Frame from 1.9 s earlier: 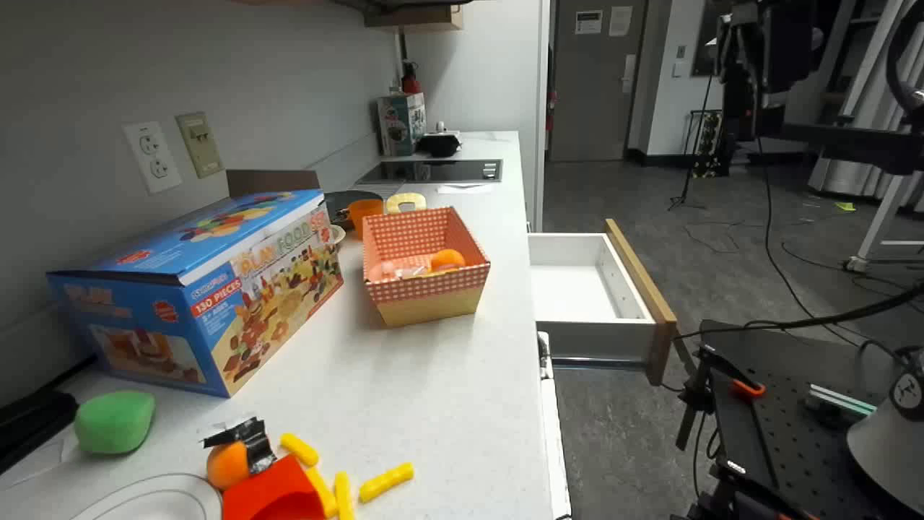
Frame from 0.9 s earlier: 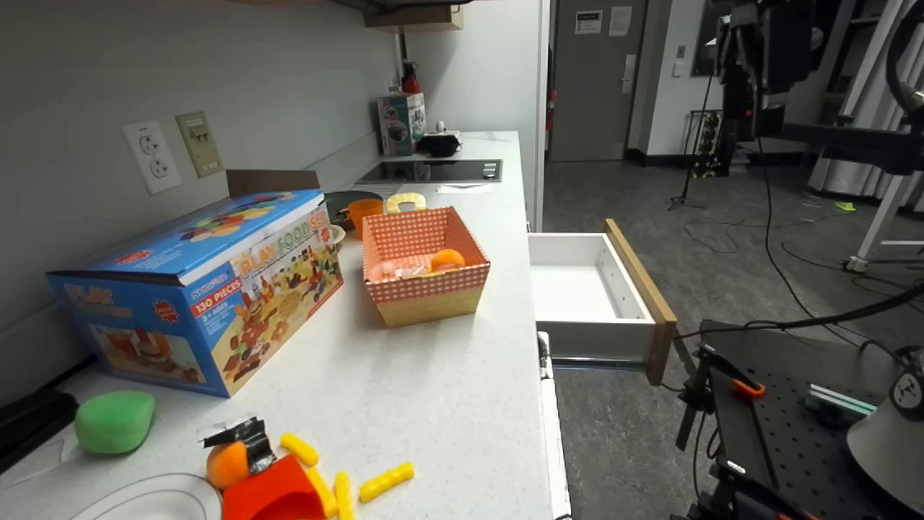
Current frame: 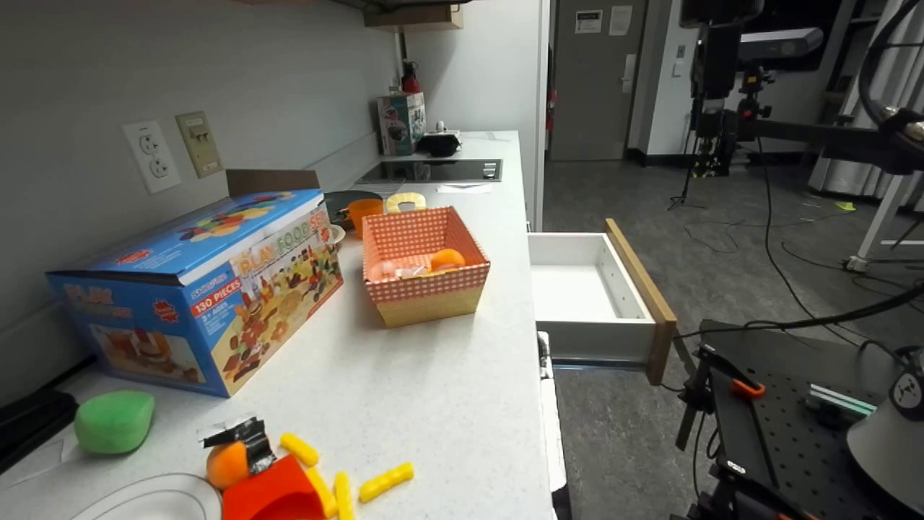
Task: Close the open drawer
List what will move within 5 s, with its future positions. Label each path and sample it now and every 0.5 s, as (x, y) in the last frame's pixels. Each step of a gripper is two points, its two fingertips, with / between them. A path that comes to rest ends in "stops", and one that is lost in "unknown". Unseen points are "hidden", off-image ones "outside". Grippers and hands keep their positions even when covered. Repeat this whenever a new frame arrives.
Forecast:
gripper: (700, 128)/(706, 137) (676, 163)/(665, 171) (675, 170)/(661, 179) (674, 198)/(660, 212) (675, 218)/(659, 238) (669, 227)/(654, 249) (668, 228)/(658, 255) (655, 253)/(651, 282) (660, 259)/(662, 286) (676, 261)/(682, 287) (692, 257)/(700, 282)

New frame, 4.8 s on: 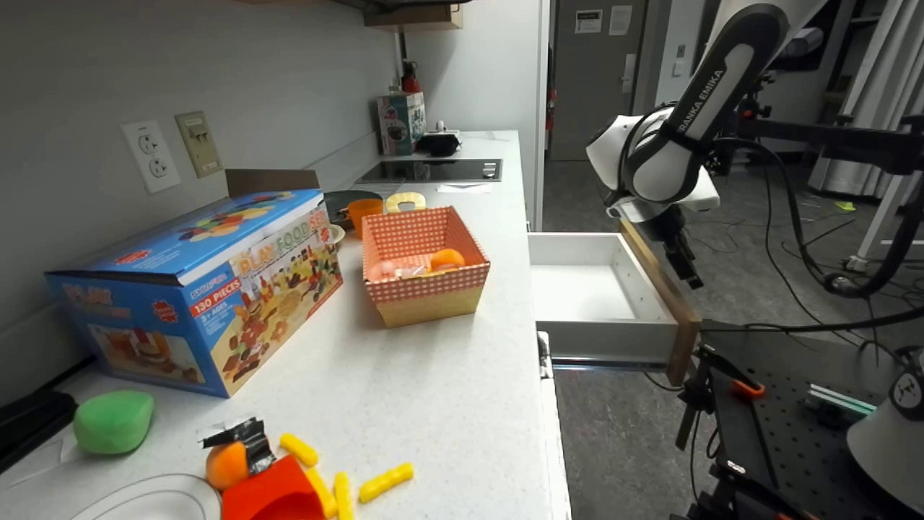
white drawer with wooden front: (605, 296) (605, 296) (603, 296) (600, 296) (583, 296) (559, 296) (540, 296) (520, 296) (501, 296) (484, 296) (482, 296)
gripper: (689, 259)/(696, 284) (687, 260)/(694, 285) (676, 263)/(684, 287) (660, 264)/(673, 284) (639, 267)/(655, 284) (612, 267)/(627, 283) (590, 262)/(600, 277) (567, 255)/(574, 271) (550, 254)/(555, 270) (534, 255)/(537, 270) (532, 256)/(535, 271)

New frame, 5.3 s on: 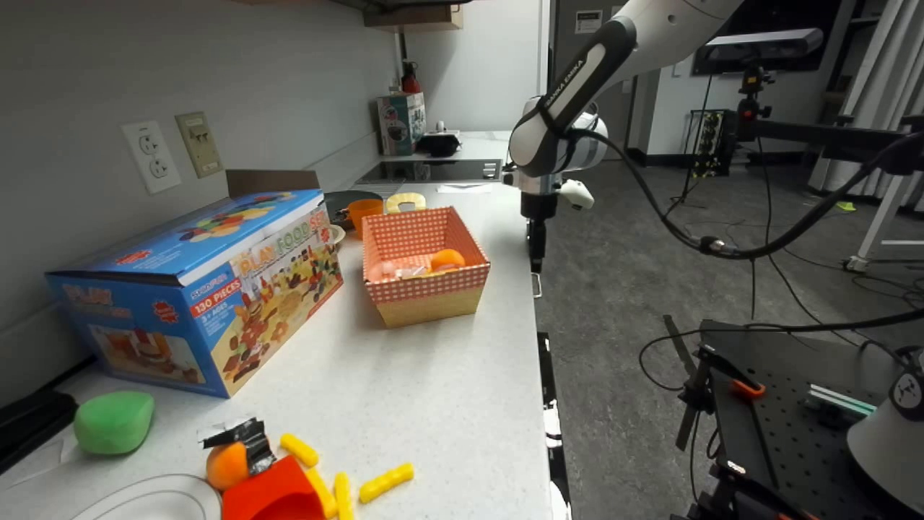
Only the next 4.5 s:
gripper: (534, 256)/(536, 271) (553, 246)/(556, 264) (572, 233)/(576, 253) (592, 225)/(598, 248) stops

